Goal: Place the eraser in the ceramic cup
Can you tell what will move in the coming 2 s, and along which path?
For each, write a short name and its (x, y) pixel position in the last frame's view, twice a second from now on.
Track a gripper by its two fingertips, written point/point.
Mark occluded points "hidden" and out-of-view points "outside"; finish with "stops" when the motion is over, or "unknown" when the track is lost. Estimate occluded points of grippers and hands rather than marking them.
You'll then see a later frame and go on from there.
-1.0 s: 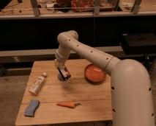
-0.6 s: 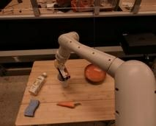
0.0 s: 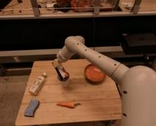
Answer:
black and white eraser: (60, 71) (59, 70) (57, 69) (56, 69) (55, 70)
robot's right gripper: (56, 65)/(54, 66) (54, 64)/(52, 66) (53, 63)/(51, 65) (51, 63)/(49, 66) (53, 60)/(47, 70)

